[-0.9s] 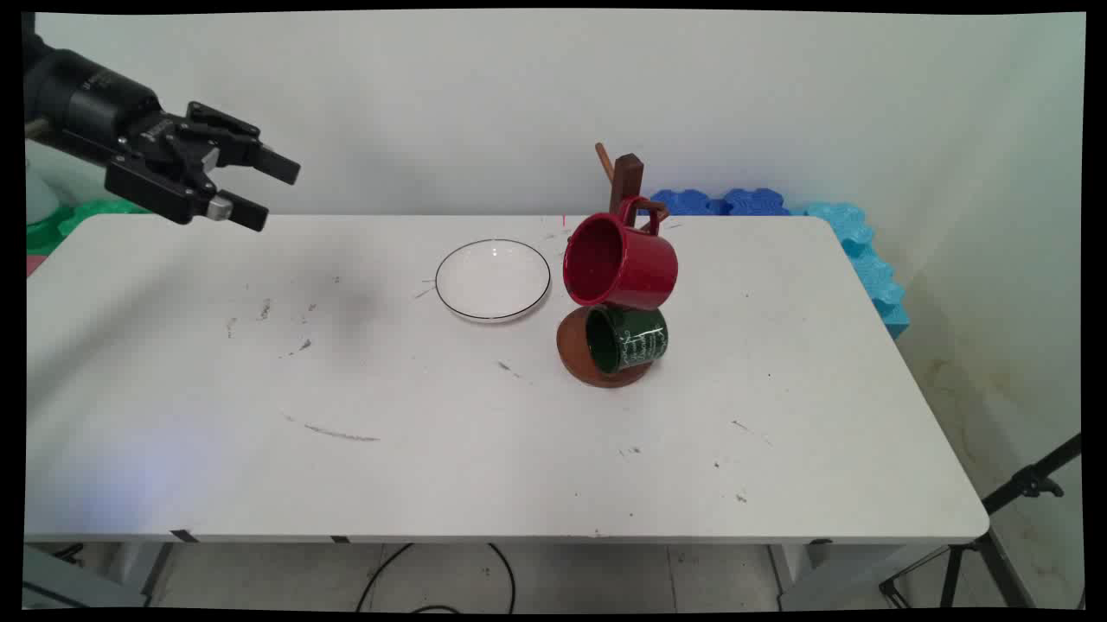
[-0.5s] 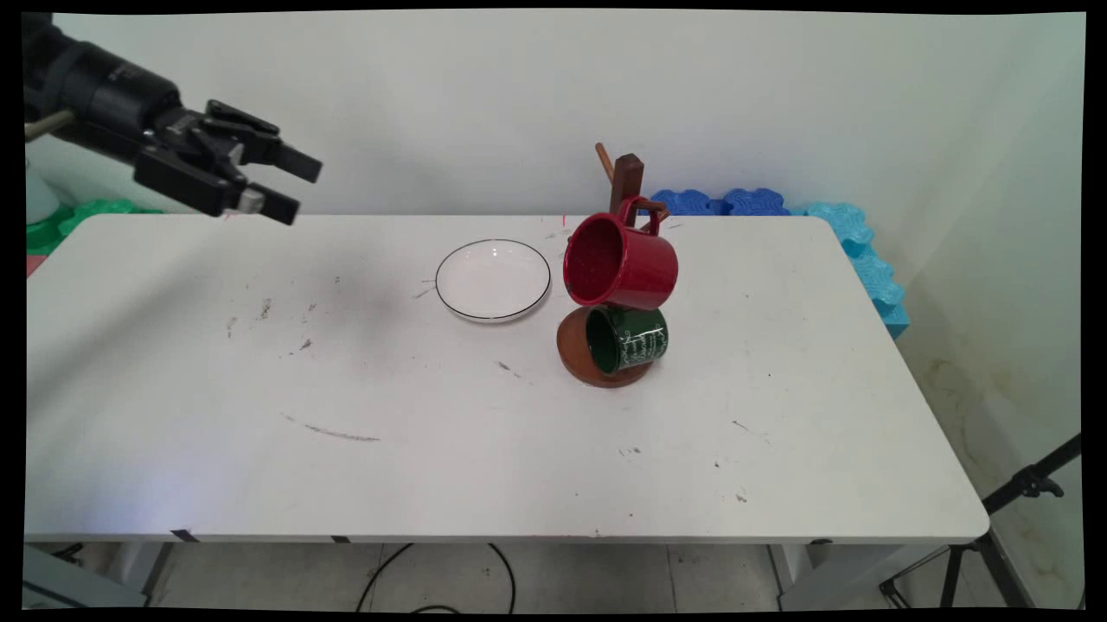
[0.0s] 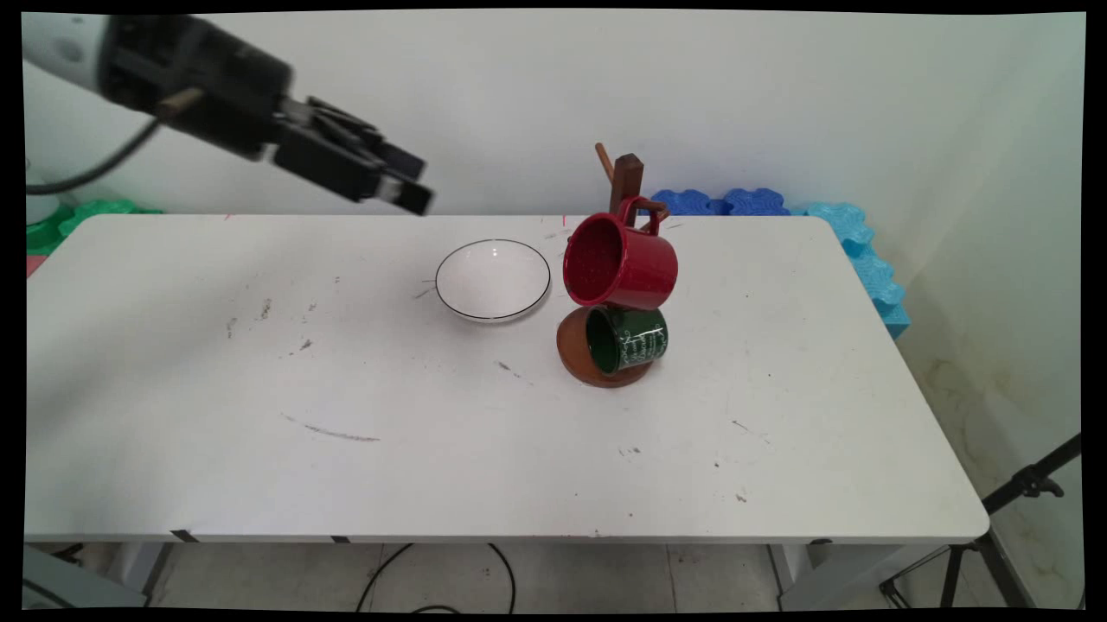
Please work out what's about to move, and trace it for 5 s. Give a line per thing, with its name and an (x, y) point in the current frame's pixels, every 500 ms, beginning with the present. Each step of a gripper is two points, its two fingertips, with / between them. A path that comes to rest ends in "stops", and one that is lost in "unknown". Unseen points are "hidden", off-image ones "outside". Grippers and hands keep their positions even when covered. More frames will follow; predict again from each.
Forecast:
red mug: (619, 257) (619, 257) (619, 257) (619, 257) (619, 257) (628, 253) (638, 248) (646, 249) (631, 275) (562, 302) (481, 299)
black robot gripper: (429, 202)/(422, 169) (552, 231)/(522, 198) (622, 262)/(584, 226) (660, 287)/(622, 246) (679, 295)/(641, 253) (682, 289)/(654, 258) (683, 281)/(666, 263) (686, 282)/(675, 272) (669, 316)/(661, 302) (575, 342)/(575, 327) (484, 344)/(488, 328)

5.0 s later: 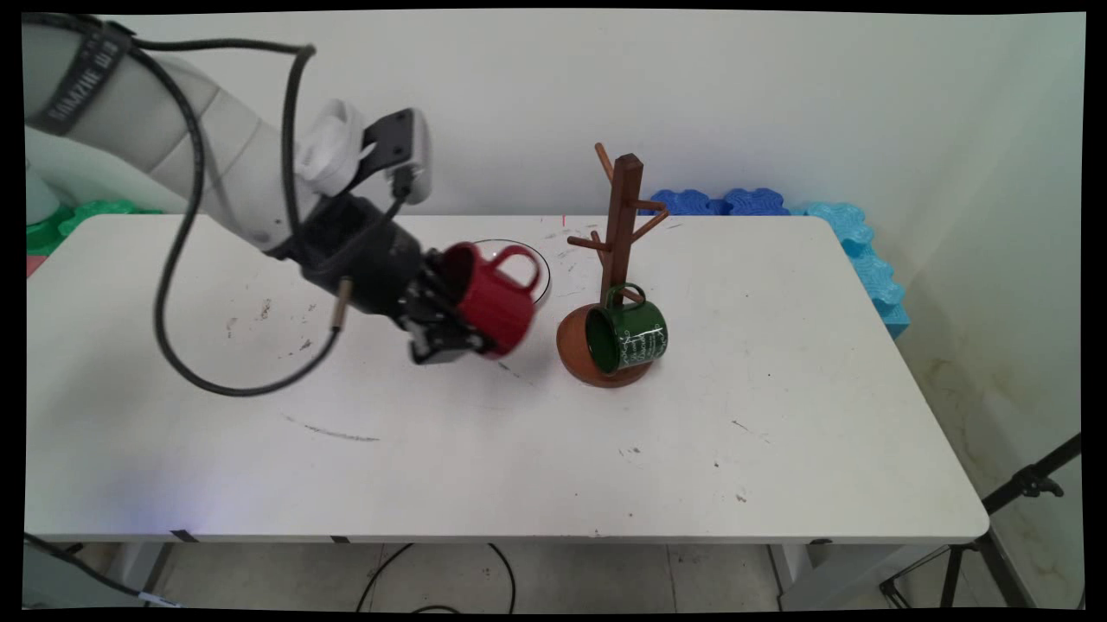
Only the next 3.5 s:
red mug: (481, 299) (427, 294) (432, 309) (440, 319) (446, 328) (451, 333) (456, 337) (464, 343)
black robot gripper: (484, 344)/(488, 328) (432, 336)/(436, 322) (434, 351)/(438, 337) (441, 359)/(444, 345) (446, 366)/(450, 352) (451, 369)/(453, 357) (454, 373)/(458, 361) (462, 396)/(474, 343)

